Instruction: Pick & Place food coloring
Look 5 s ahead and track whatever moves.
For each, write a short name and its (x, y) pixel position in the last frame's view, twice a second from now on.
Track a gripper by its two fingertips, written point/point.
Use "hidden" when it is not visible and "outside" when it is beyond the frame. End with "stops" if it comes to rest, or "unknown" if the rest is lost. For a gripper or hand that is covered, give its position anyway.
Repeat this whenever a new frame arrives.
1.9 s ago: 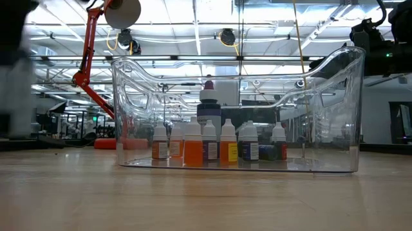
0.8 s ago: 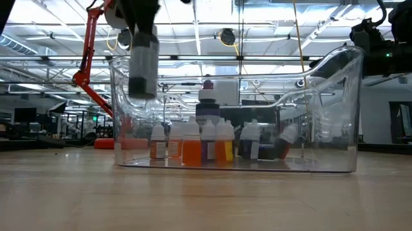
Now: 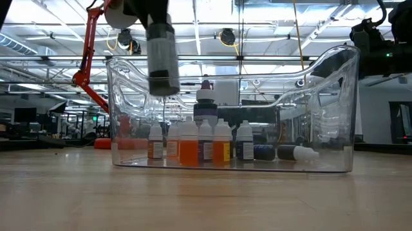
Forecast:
black food coloring bottle: (162, 47) (159, 81) (169, 92) (164, 112) stops
robot's left gripper: (158, 40)/(162, 30) (158, 71)/(161, 65) (166, 80)/(170, 74) (160, 97)/(163, 92) (165, 96)/(175, 85) (97, 48)/(123, 26) (24, 15)/outside outside outside outside outside

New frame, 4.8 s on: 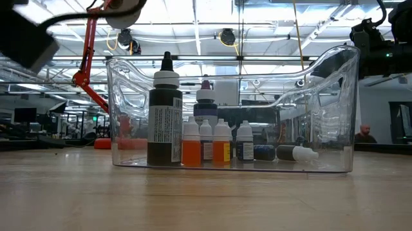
blue food coloring bottle: hidden hidden (5, 148) (78, 35) (148, 18) (172, 31) (175, 34) (178, 37) stops
robot's left gripper: outside outside outside (105, 32)/(98, 26) (162, 36)/(161, 33) (181, 50)/(180, 49) (188, 54)/(188, 52) (186, 55)/(186, 53) (186, 54)/(186, 52) stops
robot's right gripper: (309, 77)/(310, 81) (309, 77)/(310, 81) (309, 77)/(310, 81) (309, 71)/(310, 75) (309, 64)/(309, 73) (298, 53)/(293, 62) (236, 43)/(233, 50) (207, 20)/(204, 30) (208, 23)/(203, 32) (194, 37)/(189, 43) (193, 34)/(190, 40)

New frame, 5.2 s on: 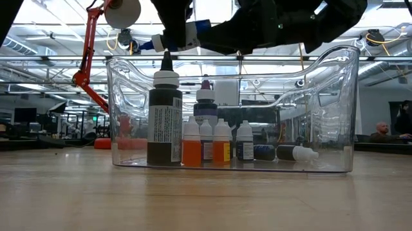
blue food coloring bottle: (178, 37) (178, 37) (193, 44) (214, 26) (217, 21) (217, 14) (218, 14) (218, 14) (218, 14) (218, 13) (218, 10)
robot's left gripper: (184, 53)/(184, 50) (185, 52)/(185, 50) (182, 10)/(188, 8) (158, 21)/(168, 28) (181, 16)/(184, 9) (196, 34)/(198, 26) (203, 10)/outside (210, 22)/(211, 9) (207, 21)/(208, 10) stops
robot's right gripper: (193, 36)/(190, 41) (192, 35)/(190, 37) (204, 43)/(202, 44) (225, 25)/(224, 28) (228, 18)/(226, 22) (230, 9)/(228, 14) stops

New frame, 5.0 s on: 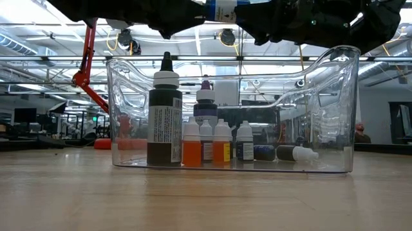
blue food coloring bottle: (218, 10) (227, 9) (236, 8) (245, 26) (256, 71) (262, 102) (260, 117) (257, 122) (269, 122) (282, 122) (282, 122)
robot's left gripper: (206, 19)/(206, 11) (204, 12)/(203, 6) outside (243, 12)/(243, 5) (253, 56)/(253, 53) (255, 86)/(255, 84) (248, 104)/(248, 103) (241, 106)/(241, 104) (255, 102)/(258, 97) (242, 71)/(248, 58) outside
robot's right gripper: (230, 9)/(228, 14) (230, 10)/(228, 15) (241, 18)/(236, 31) outside/(264, 6) outside/(274, 5) outside/(274, 6) outside/(274, 7) outside/(274, 7) outside/(274, 6) outside/(274, 8) outside/(274, 13)

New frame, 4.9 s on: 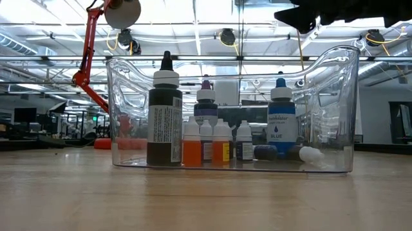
robot's left gripper: (135, 7)/outside outside outside outside outside outside outside outside outside outside (207, 12)/outside
robot's right gripper: outside/(274, 12) (287, 3)/(275, 19) (291, 7)/(279, 23) outside/(286, 6) outside/(285, 10) stops

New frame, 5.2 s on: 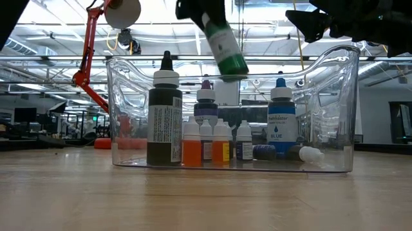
green food coloring bottle: (222, 40) (239, 65) (231, 101) (251, 107) (262, 111) stops
robot's left gripper: (218, 37)/(223, 26) (236, 58)/(240, 48) (230, 93)/(233, 89) (232, 98)/(237, 93) (243, 92)/(262, 74) outside (154, 63)/(147, 44) (110, 68)/(90, 49) (105, 68)/(87, 50) (109, 77)/(98, 63) (109, 77)/(98, 63)
robot's right gripper: outside/(285, 10) outside/(284, 12) outside/(284, 12) outside/(284, 12) outside/(284, 12) outside/(297, 10) outside/(303, 14) (324, 9)/(306, 28) (337, 22)/(317, 41) (328, 54)/(313, 67) (327, 54)/(313, 71)

